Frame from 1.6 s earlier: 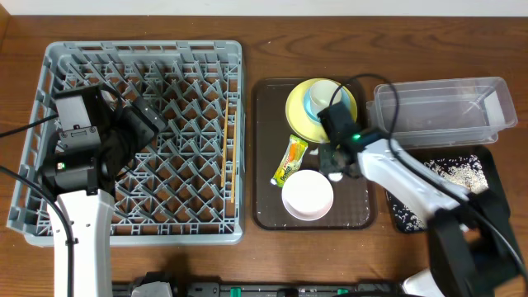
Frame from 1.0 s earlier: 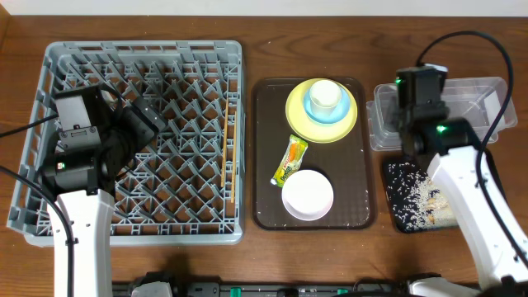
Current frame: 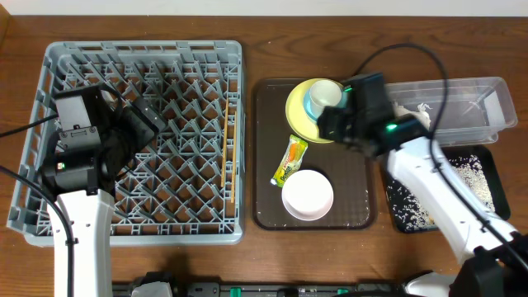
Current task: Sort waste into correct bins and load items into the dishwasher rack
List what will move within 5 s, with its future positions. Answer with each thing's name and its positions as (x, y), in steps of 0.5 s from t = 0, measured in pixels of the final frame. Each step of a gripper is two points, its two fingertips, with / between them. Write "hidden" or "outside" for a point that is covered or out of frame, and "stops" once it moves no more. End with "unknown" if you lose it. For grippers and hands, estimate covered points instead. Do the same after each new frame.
yellow-green snack wrapper: (290, 161) (290, 161) (291, 161) (334, 148) (388, 131) hidden hidden (408, 125) hidden (404, 126) (404, 126)
robot's right gripper: (318, 119)/(339, 124) (279, 147)/(300, 151) (286, 149)/(286, 149) (349, 98)/(349, 98) (401, 104)/(432, 124) (378, 92)/(401, 107) (393, 125)/(393, 125) (390, 110)/(399, 115) (327, 120)/(343, 119) (317, 130)/(317, 130) (314, 136)/(314, 136)

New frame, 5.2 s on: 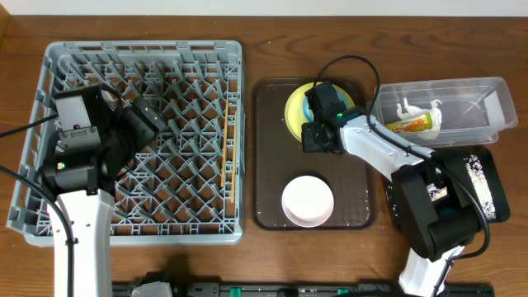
yellow plate: (320, 114) (317, 123) (314, 131) stops
light blue bowl: (325, 106) (322, 113) (319, 121) stops
robot's left gripper: (130, 123)/(161, 97) (130, 123)/(161, 97) (130, 123)/(161, 97) (130, 123)/(161, 97) (130, 123)/(161, 97) (148, 132)/(171, 112) (232, 167)/(237, 166) (292, 198)/(309, 201) (334, 218)/(349, 225) (334, 208)/(348, 215) (334, 210)/(345, 216)
robot's right gripper: (313, 139)/(313, 139) (309, 157)/(311, 157) (310, 114)/(333, 114) (419, 112)/(468, 128) stops

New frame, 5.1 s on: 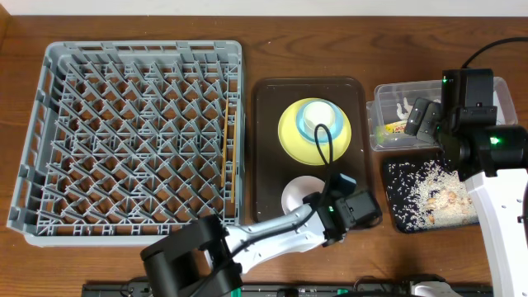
pale pink bowl: (307, 201) (307, 201) (307, 201) (306, 200) (305, 200) (304, 200) (304, 200) (304, 200) (302, 201) (296, 187) (256, 99)
robot's left gripper: (334, 213)/(345, 218) (336, 215)/(344, 219) (337, 215)/(342, 218) (336, 212)/(342, 215) (334, 211)/(341, 215) (334, 211)/(341, 215) (334, 211)/(341, 216) (333, 212)/(340, 216) (333, 213)/(338, 216) (333, 212)/(334, 212) (280, 95)/(281, 95)

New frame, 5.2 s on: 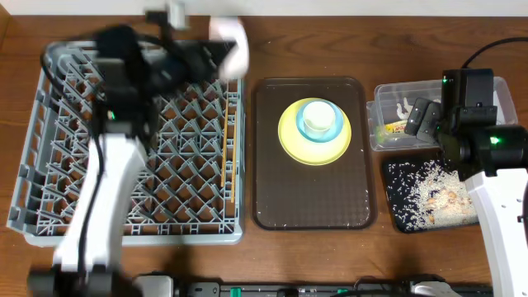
pale pink bowl: (230, 47) (224, 65) (220, 69) (215, 75) (214, 80) stops
robot's left gripper: (238, 33)/(239, 33) (218, 50)/(218, 50) (218, 56)/(218, 55) (176, 53)/(174, 47) (172, 45)/(169, 39) (165, 16)/(161, 7) (234, 68)/(254, 57) (307, 108)/(320, 111) (310, 102)/(324, 105) (348, 113)/(360, 119) (344, 119)/(355, 125)

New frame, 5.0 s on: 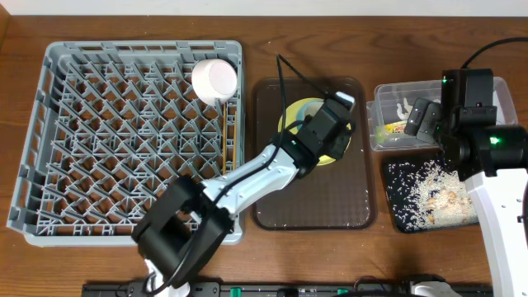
white cup: (318, 119) (321, 120) hidden hidden (321, 117) (310, 103) (263, 84) (247, 100) (236, 111) (224, 119) (218, 124)
robot's left gripper: (344, 119)/(355, 125) (351, 119)/(352, 119) (348, 111)/(359, 116) (347, 116)/(357, 121) (349, 121)/(350, 122) (342, 97)/(343, 97) (264, 60)/(265, 60) (244, 78)/(244, 77) (225, 85)/(225, 84) (211, 99)/(215, 89) (188, 83)/(198, 68)

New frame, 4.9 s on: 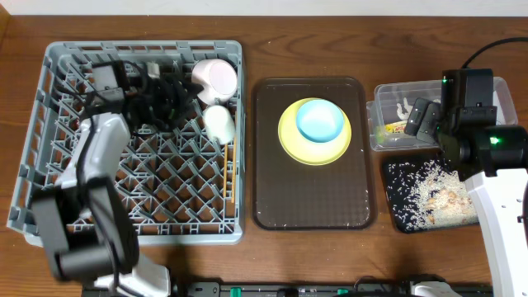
light blue bowl: (319, 121) (319, 121) (319, 121) (319, 121) (317, 122) (316, 124) (273, 120) (238, 122) (221, 136) (215, 123) (238, 135)
robot's left gripper: (194, 92)/(203, 77) (231, 76)/(245, 74) (333, 115)/(352, 124) (349, 124)/(366, 135) (345, 132)/(359, 143) (349, 131)/(349, 132) (322, 113)/(324, 114) (248, 96)/(249, 96) (219, 108)/(219, 107) (205, 99)/(205, 98) (241, 109)/(241, 109)

